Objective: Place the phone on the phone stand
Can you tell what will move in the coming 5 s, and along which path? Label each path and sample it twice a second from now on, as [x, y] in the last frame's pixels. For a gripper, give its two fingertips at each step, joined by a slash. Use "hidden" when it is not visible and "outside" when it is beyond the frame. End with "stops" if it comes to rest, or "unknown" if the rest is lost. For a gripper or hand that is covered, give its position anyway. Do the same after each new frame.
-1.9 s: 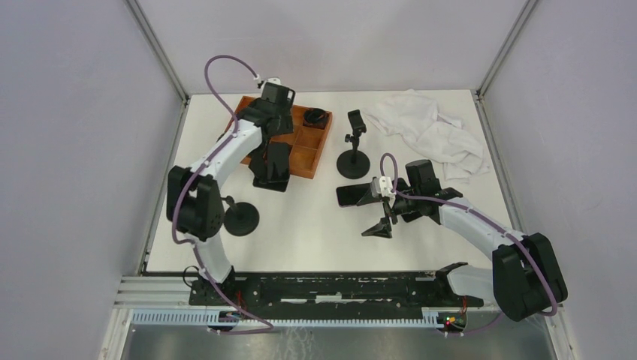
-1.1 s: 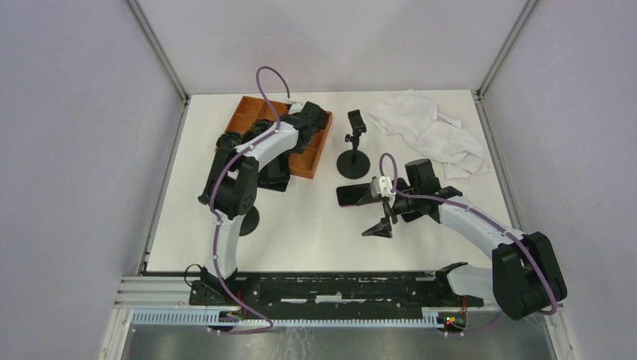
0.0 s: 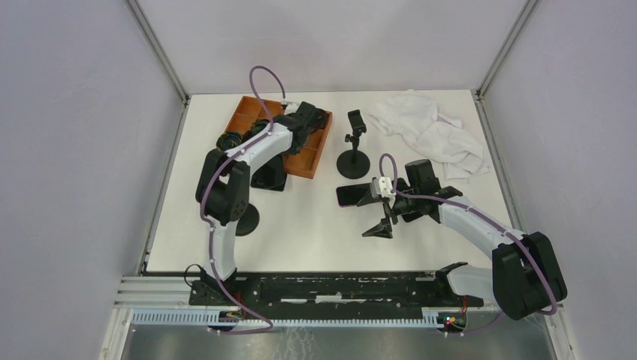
black phone: [269, 163] [270, 171] [280, 179] [305, 187] [318, 189] [327, 189] [337, 189] [338, 192] [336, 199] [336, 210] [337, 213]
robot's left gripper: [275, 151]/[281, 152] [270, 154]/[273, 154] [273, 161]/[275, 161] [297, 169]/[299, 169] [321, 183]/[323, 183] [329, 182]/[330, 181] [334, 182]/[340, 179] [318, 179]/[345, 178] [294, 188]/[319, 198] [303, 180]/[319, 191] [318, 191]/[325, 204]
robot's right gripper: [362, 234]/[357, 206] [362, 234]/[357, 206] [359, 232]/[354, 204] [346, 230]/[349, 201] [333, 217]/[347, 193] [337, 210]/[346, 200] [344, 206]/[344, 206] [350, 198]/[350, 198] [351, 208]/[351, 208] [351, 216]/[351, 216] [349, 219]/[349, 218]

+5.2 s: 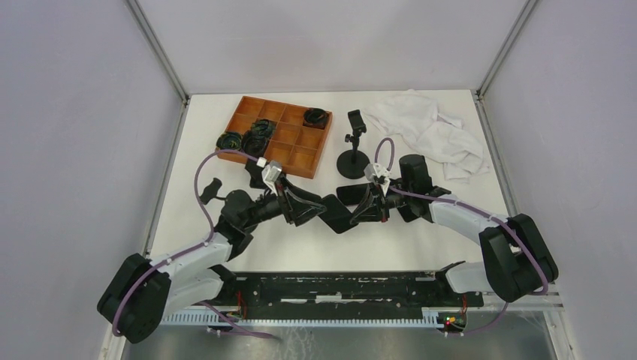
black phone: [337, 214] [339, 215] [286, 180] [255, 171] [249, 164] stops
robot's left gripper: [321, 197]/[326, 207] [329, 204]/[329, 204] [283, 165]/[283, 165] [247, 161]/[247, 161] [246, 148]/[246, 148] [246, 148]/[247, 148] [248, 151]/[248, 151] [247, 151]/[248, 151] [246, 151]/[248, 151] [243, 154]/[250, 153] [231, 153]/[256, 150]
robot's right gripper: [349, 219]/[349, 219] [351, 224]/[349, 218] [355, 222]/[352, 197] stops

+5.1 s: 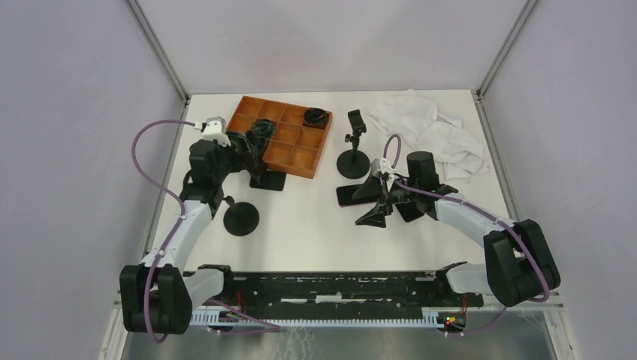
black round-base phone stand: [353, 147] [353, 147] [353, 147] [353, 147] [353, 147] [353, 147] [354, 145] [354, 143] [340, 165] [327, 186] [318, 201]
robot's left gripper: [230, 152]/[255, 149] [226, 141]/[253, 140] [243, 146]/[270, 151] [243, 153]/[270, 160] stops
robot's right gripper: [355, 222]/[353, 197] [364, 218]/[362, 190] [386, 192]/[394, 164] [374, 140]/[387, 112] [350, 126]/[371, 104] [348, 135]/[370, 118] [354, 130]/[364, 122] [352, 124]/[360, 115] [340, 127]/[347, 116] [325, 169]/[327, 156] [310, 187]/[309, 174]

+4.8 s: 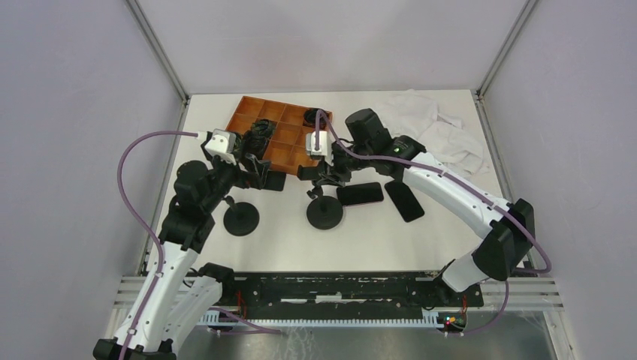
robot's right gripper: [317, 182]/[317, 169] [300, 188]/[296, 175] [307, 188]/[302, 176] [323, 200]/[314, 173] [343, 195]/[336, 164] [364, 207]/[361, 176] [371, 214]/[372, 184] [375, 218]/[375, 188] [373, 213]/[365, 186] [369, 209]/[363, 183] [374, 212]/[371, 184]

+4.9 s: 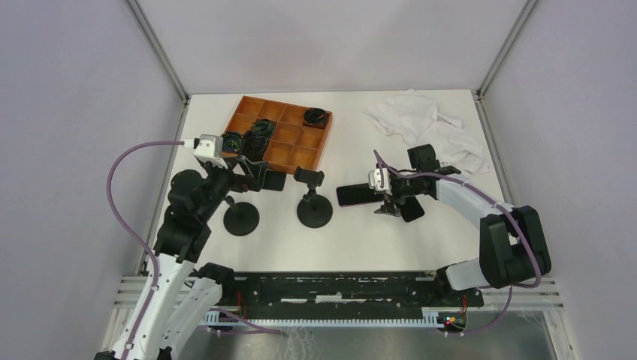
robot's left gripper: [240, 158]/[267, 161] [261, 166]/[278, 165] [277, 182]/[295, 183] [291, 186]/[313, 189] [294, 180]/[313, 183] [286, 170]/[300, 171] [293, 174]/[302, 175] [299, 173]/[299, 173] stops
robot's right gripper: [374, 212]/[371, 184] [374, 214]/[372, 186] [374, 214]/[372, 186] [374, 215]/[373, 186] [375, 215]/[373, 186] [375, 215]/[373, 186] [375, 216]/[373, 188] [376, 216]/[373, 188] [369, 224]/[365, 195] [364, 207]/[365, 178] [338, 202]/[342, 185]

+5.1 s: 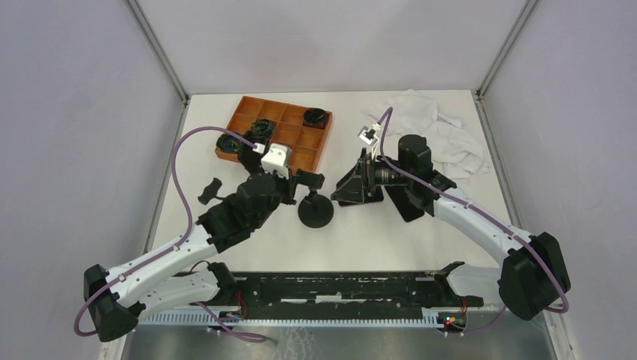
robot's left gripper: [298, 176]/[298, 176] [300, 176]/[300, 176] [301, 176]/[301, 176] [300, 181]/[300, 181] [300, 181]/[300, 181] [287, 174]/[311, 182] [272, 153]/[303, 165] [250, 143]/[282, 149] stops
robot's right gripper: [331, 196]/[337, 184] [317, 186]/[323, 183] [317, 182]/[320, 181] [318, 185]/[320, 183] [320, 185]/[329, 166] [360, 193]/[365, 164] [369, 212]/[363, 182] [368, 201]/[361, 173] [372, 209]/[366, 182] stops

